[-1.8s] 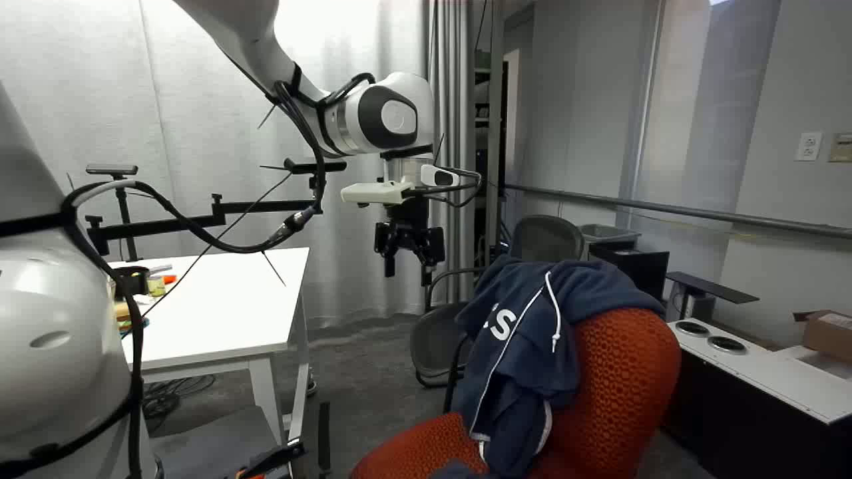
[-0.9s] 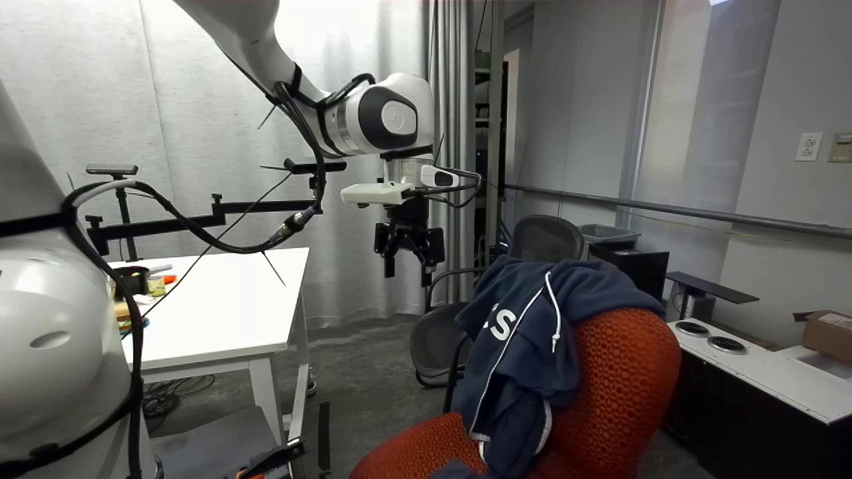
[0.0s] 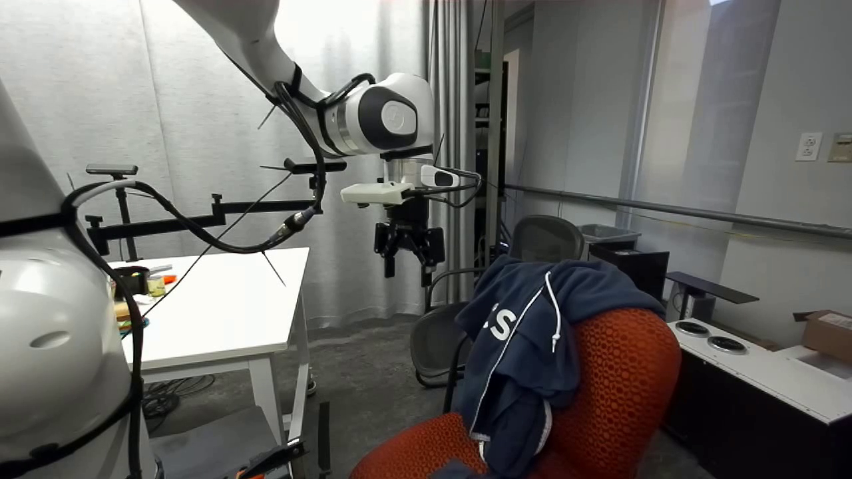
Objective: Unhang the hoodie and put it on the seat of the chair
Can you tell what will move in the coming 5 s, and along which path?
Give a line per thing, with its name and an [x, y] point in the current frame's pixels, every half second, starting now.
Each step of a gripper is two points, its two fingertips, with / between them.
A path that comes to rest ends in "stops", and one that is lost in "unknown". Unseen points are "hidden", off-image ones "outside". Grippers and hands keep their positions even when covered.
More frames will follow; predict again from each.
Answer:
navy blue hoodie: [535, 349] [535, 349] [535, 349] [535, 349] [535, 349] [535, 349] [535, 349] [535, 349] [536, 351] [539, 357] [556, 357]
gripper: [427, 285]/[393, 277] [427, 286]/[393, 278] [461, 287]/[423, 284] [514, 284]/[473, 288] [537, 279]/[498, 285] [548, 278]/[510, 284] [549, 281]/[513, 288] [553, 287]/[517, 293] [549, 294]/[529, 297] [551, 313]/[547, 313] [593, 340]/[588, 338]

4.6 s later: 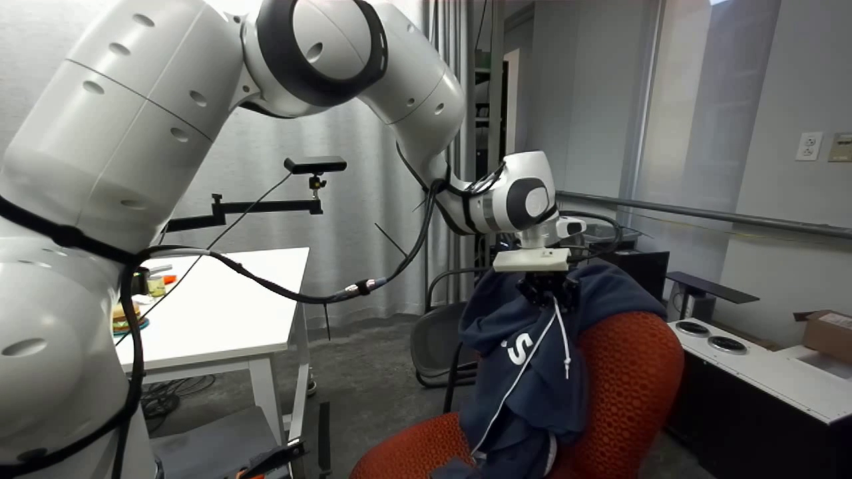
navy blue hoodie: [539, 358] [561, 357] [582, 357] [569, 306] [548, 240] [551, 196] [496, 192] [485, 198] [470, 196] [451, 191] [436, 207]
orange patterned swivel chair: [556, 411] [555, 413] [554, 414] [548, 415] [539, 416] [531, 421] [522, 423] [519, 423] [509, 422] [496, 421] [483, 420]
gripper: [556, 320]/[551, 320] [602, 342]/[597, 340] [619, 287]/[612, 287] [572, 176]/[565, 177] [552, 89]/[546, 92] [545, 43]/[538, 46] [476, 31]/[471, 33] [478, 35]/[472, 38] [467, 63]/[462, 64] [437, 69]/[432, 70] [456, 56]/[451, 57]

